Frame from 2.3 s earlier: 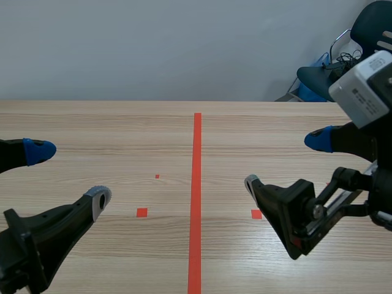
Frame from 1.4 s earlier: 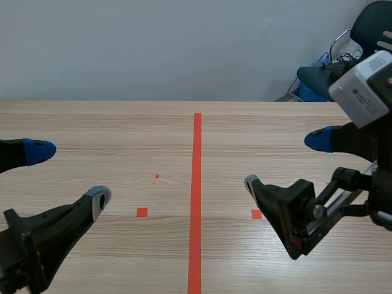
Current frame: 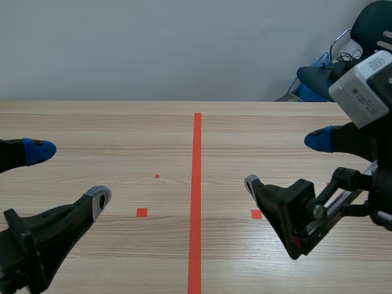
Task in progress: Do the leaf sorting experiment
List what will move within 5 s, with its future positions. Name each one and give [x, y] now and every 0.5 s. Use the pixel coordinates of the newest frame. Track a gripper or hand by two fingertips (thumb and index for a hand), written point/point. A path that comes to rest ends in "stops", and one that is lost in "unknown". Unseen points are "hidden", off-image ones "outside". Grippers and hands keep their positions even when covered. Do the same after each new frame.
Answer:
white card with small oval leaf: hidden hidden [186, 210] [189, 209] [192, 209] [192, 209] [192, 209] [241, 149] [346, 188] [386, 197] [385, 193]
robot's right gripper: [258, 172]/[314, 137] [258, 172]/[314, 137] [258, 172]/[314, 137] [258, 172]/[314, 137] [249, 202]/[297, 172] [185, 215]/[226, 185] [191, 208]/[201, 200] [244, 146]/[248, 144] [389, 167]/outside outside [379, 182]/outside

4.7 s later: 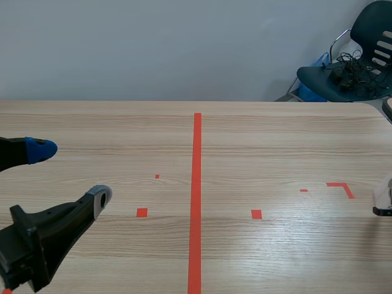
oak leaf card with red base: hidden hidden hidden [192, 189] [192, 189] [192, 189] [192, 189] [196, 193] [159, 153] [59, 163] [38, 165]
robot's left gripper: [55, 157]/[102, 194] [55, 157]/[102, 194] [55, 155]/[102, 192] [55, 155]/[102, 192] [60, 157]/[105, 197] [100, 170]/[138, 200] [176, 177]/[211, 205] [200, 183]/[211, 190] [189, 161]/[190, 161] [44, 145]/[45, 145] [37, 149]/[37, 149]
robot's right gripper: outside outside [318, 132]/[380, 98] [289, 158]/[351, 129] [289, 155]/[351, 126] [290, 155]/[352, 124] [291, 154]/[354, 122] [291, 154]/[354, 122] [291, 154]/[354, 122] [291, 154]/[354, 122] [291, 149]/[354, 117]

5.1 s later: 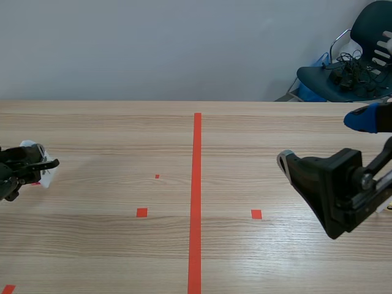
oak leaf card with red base: [38, 164] [52, 174] [56, 176] [56, 176] [56, 176] hidden [56, 176] stops
large white card with branching leaf: hidden hidden hidden hidden [124, 261] [187, 220] [194, 219] stops
human hand: outside outside outside outside [97, 254]/[168, 251] [148, 241]/[212, 236] [135, 261]/[201, 259] outside outside outside outside
robot's left gripper: [39, 150]/[40, 150] [48, 158]/[60, 158] [43, 107]/[83, 122] [81, 142]/[126, 181] [58, 126]/[115, 163] [43, 124]/[103, 154] [39, 141]/[95, 176] [15, 155]/[65, 187] [53, 161]/[93, 208] [116, 199]/[141, 252] [178, 197]/[207, 242]
robot's right gripper: [291, 149]/[354, 117] [291, 149]/[354, 117] [293, 149]/[356, 117] [293, 185]/[357, 144] [306, 169]/[375, 131] [315, 164]/[386, 124] [314, 164]/[380, 116] [326, 147]/[391, 106] [326, 146]/[391, 104] stops

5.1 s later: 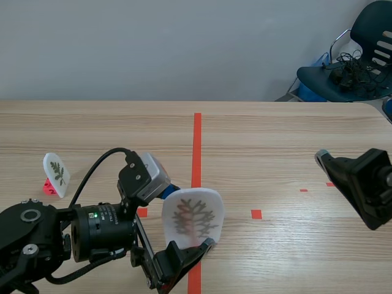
large white card with branching leaf: [194, 219] [195, 222] [111, 199] [23, 178] [10, 196] stops
robot's left gripper: [180, 201]/[208, 246] [195, 225]/[196, 226] [132, 172]/[132, 173] [17, 170]/[18, 170] outside outside/[5, 167] outside/[2, 106] outside/[32, 175] [2, 150]/[37, 183] outside/[33, 174] outside/[33, 179]
robot's right gripper: [328, 146]/outside [328, 147]/outside [328, 147]/outside [328, 147]/outside [328, 147]/outside [328, 147]/outside [337, 136]/outside [350, 105]/outside [386, 103]/outside [379, 130]/outside [380, 143]/outside

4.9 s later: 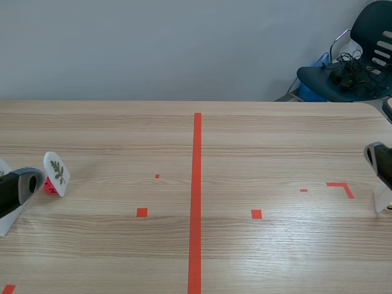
white card with broad pointed leaf: hidden [181, 217] [182, 216] [183, 216] [183, 216] [183, 216] [183, 216] [245, 213] [307, 211] [364, 208] [379, 207]
human hand: outside [170, 194]/[198, 209] [163, 203]/[193, 217] outside outside outside outside outside outside outside outside
robot's left gripper: outside/[33, 179] outside/[33, 180] [0, 155]/[35, 196] stops
robot's right gripper: [380, 143]/outside [358, 168]/outside [333, 191]/[387, 141] [334, 190]/[388, 140] [271, 192]/[314, 156] [188, 210]/[224, 175] [180, 217]/[192, 203] [204, 170]/[207, 167] [364, 176]/[369, 176] [366, 202]/[371, 203] [374, 199]/outside

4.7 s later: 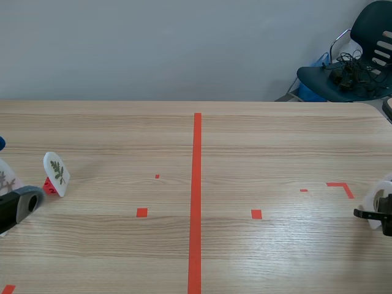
white card with compound leaf sprig: hidden hidden [48, 274] [148, 217] [192, 197] [195, 198] [195, 198] [195, 198] [195, 198] [194, 198] [159, 184]
human hand: outside outside [13, 270]/[91, 258] [122, 216]/[175, 207] [173, 210]/[206, 204] outside outside outside outside outside outside
robot's left gripper: [1, 153]/[34, 197] [1, 153]/[34, 198] [1, 148]/[34, 191] [1, 148]/[34, 192] [1, 148]/[34, 191] [1, 148]/[34, 191] [32, 179]/[63, 226] [120, 191]/[154, 226] [173, 195]/[205, 226] [198, 192]/[206, 198] [187, 188]/[188, 189]
robot's right gripper: [385, 200]/[389, 201] [369, 192]/outside [389, 88]/outside [306, 179]/[364, 127] [306, 168]/[369, 120] [305, 165]/[369, 119] [307, 164]/[372, 116] [310, 161]/[375, 111] stops

